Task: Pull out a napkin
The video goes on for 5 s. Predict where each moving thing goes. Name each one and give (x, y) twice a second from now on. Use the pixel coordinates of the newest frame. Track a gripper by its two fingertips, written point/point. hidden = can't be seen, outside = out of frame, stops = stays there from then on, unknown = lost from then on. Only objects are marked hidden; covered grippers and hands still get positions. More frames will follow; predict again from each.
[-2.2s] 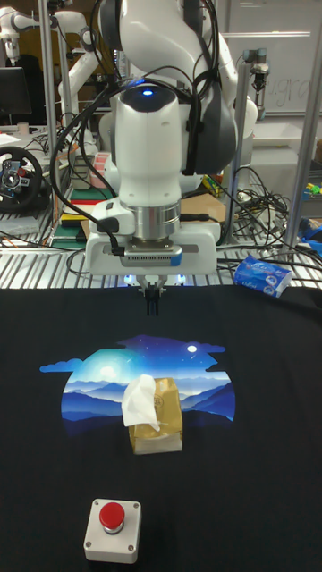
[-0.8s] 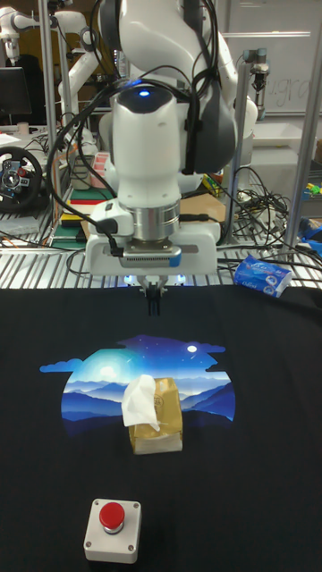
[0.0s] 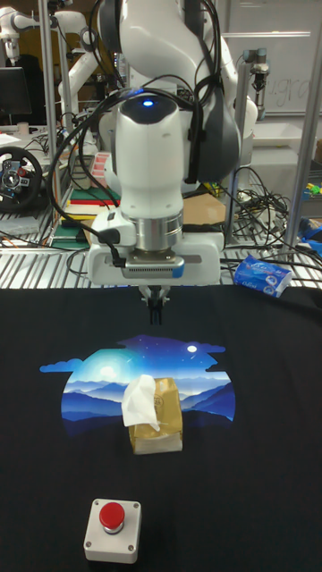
robot gripper: (152, 324)/(160, 324) (151, 334)/(159, 334) (149, 347)/(157, 347) (145, 360)/(153, 360) (137, 372)/(145, 372) (135, 383)/(143, 383) (132, 393)/(140, 393) (130, 398)/(138, 398) (128, 401)/(136, 401) (127, 404)/(135, 404) (125, 405)/(133, 405)

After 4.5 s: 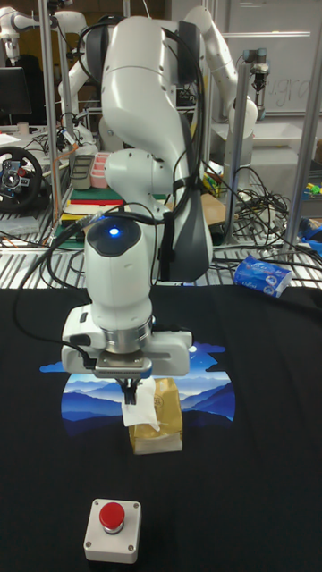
robot gripper: (127, 404)/(135, 404) (125, 405)/(133, 405) (123, 405)/(131, 405) (122, 405)/(130, 405) (122, 405)/(129, 405) (121, 404)/(129, 404) (122, 404)/(130, 404) (123, 404)/(130, 404) (124, 404)/(131, 404) (124, 405)/(132, 405) (121, 406)/(135, 405)

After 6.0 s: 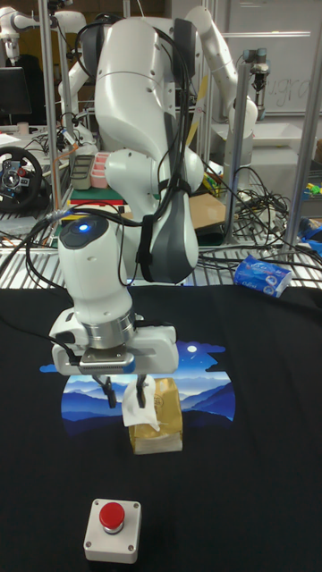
robot gripper: (113, 408)/(142, 407) (109, 409)/(147, 408) (104, 411)/(152, 409) (107, 413)/(157, 411) (112, 415)/(161, 412) (115, 417)/(164, 413) (115, 418)/(164, 414) (116, 419)/(165, 415) (121, 419)/(159, 416) (126, 419)/(154, 416) (131, 418)/(148, 416)

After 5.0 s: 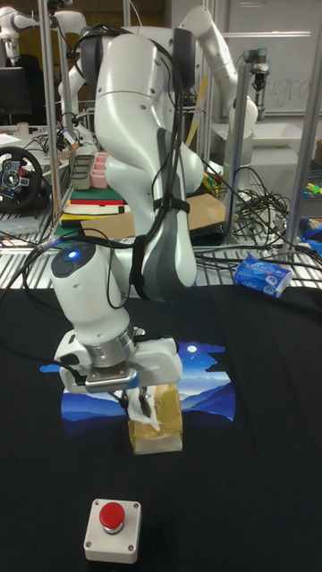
white napkin: (142, 404) (143, 403) (144, 403) (144, 403) (145, 402) (146, 401) (147, 399) (149, 398) (149, 396) (150, 395) (150, 393)
robot gripper: (131, 418)/(148, 416) (135, 417)/(147, 415) (138, 416)/(145, 415) (140, 412)/(147, 411) (143, 408)/(149, 407) (145, 404)/(151, 403) (146, 400)/(153, 399) (148, 397)/(155, 396) (149, 393)/(156, 392) (150, 389)/(156, 388) (151, 385)/(157, 384)

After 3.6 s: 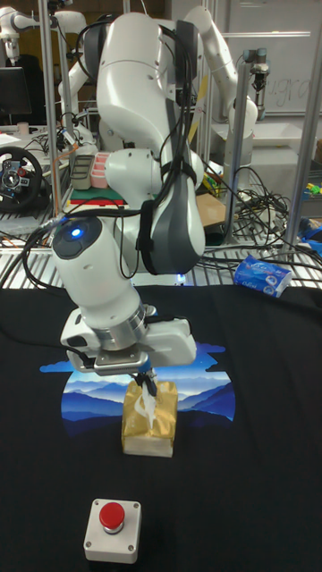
white napkin: (149, 398) (149, 396) (150, 394) (150, 393) (151, 391) (150, 388) (147, 385) (143, 375) (138, 363) (134, 365) (130, 366)
robot gripper: (148, 396)/(155, 395) (149, 392)/(156, 391) (150, 388)/(157, 387) (151, 384)/(157, 384) (151, 380)/(158, 379) (149, 374)/(156, 374) (145, 366)/(152, 366) (140, 360)/(148, 360) (135, 355)/(143, 355) (131, 356)/(139, 356) (127, 356)/(135, 357)

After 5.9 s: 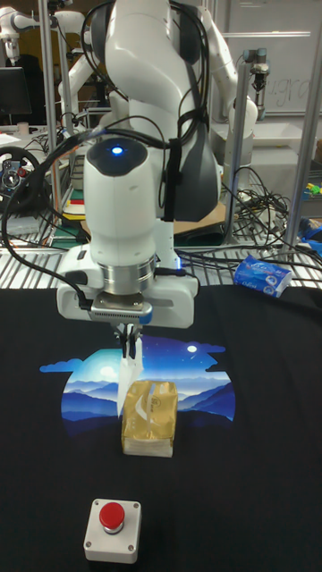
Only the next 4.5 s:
white napkin: (129, 368) (131, 365) (133, 362) (140, 354) (146, 347) (150, 343) (154, 338) (157, 335) (160, 334) (163, 333)
robot gripper: (125, 358)/(133, 358) (126, 355)/(135, 355) (128, 352)/(137, 352) (134, 345)/(143, 345) (141, 338)/(149, 338) (145, 333)/(153, 333) (149, 327)/(157, 328) (153, 324)/(161, 324) (156, 323)/(164, 324) (158, 323)/(167, 323)

